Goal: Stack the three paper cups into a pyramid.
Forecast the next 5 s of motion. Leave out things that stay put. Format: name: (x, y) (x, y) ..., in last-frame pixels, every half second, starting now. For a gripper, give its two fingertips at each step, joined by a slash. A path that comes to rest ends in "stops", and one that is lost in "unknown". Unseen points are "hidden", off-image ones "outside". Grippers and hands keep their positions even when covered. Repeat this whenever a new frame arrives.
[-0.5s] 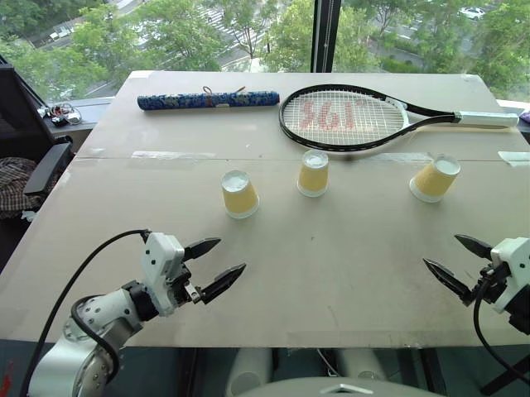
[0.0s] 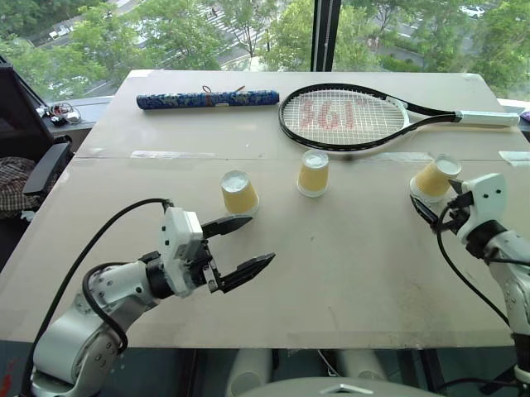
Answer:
yellow paper cup: (434, 179) (430, 169) (426, 159) (365, 208) (357, 218) (361, 220) stops
yellow paper cup: (313, 174) (313, 174) (313, 174) (313, 174) (313, 174) (313, 174) (313, 174) (319, 173) (313, 206) (316, 212) (321, 215)
left gripper: (253, 218)/(276, 254) (254, 218)/(278, 254) (255, 218)/(280, 255) (240, 231)/(265, 265) (238, 228)/(263, 261) (267, 187)/(296, 207) (301, 160)/(329, 171) (311, 156)/(335, 167) (307, 189)/(326, 207) (311, 195)/(330, 211) (309, 197)/(327, 212)
right gripper: (448, 179)/(410, 194) (444, 164)/(413, 175) (440, 149)/(417, 155) (379, 198)/(357, 215) (369, 203)/(342, 234) (393, 197)/(368, 231) (426, 193)/(394, 228) (431, 198)/(397, 232) (426, 201)/(393, 235) (431, 226)/(401, 262) (433, 243)/(405, 280)

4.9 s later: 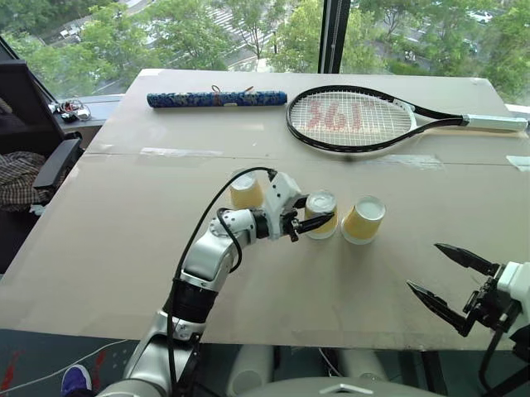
yellow paper cup: (241, 194) (241, 194) (241, 194) (241, 194) (247, 190) (253, 186) (289, 179) (330, 187) (363, 193) stops
left gripper: (316, 198)/(335, 213) (277, 193)/(299, 209) (238, 188)/(263, 204) (213, 186)/(240, 201) (228, 183)/(250, 196) (243, 181)/(260, 190) (279, 171)/(297, 188) (318, 174)/(338, 200) (349, 177)/(370, 213) (280, 202)/(302, 229) (229, 235)/(253, 256)
right gripper: (434, 244)/(406, 281) (427, 239)/(401, 278) (420, 234)/(396, 274) (416, 232)/(392, 274) (418, 232)/(393, 273) (420, 232)/(394, 272) (422, 233)/(394, 272) (423, 233)/(395, 271) (425, 234)/(395, 270) (431, 230)/(403, 265) (443, 234)/(418, 268)

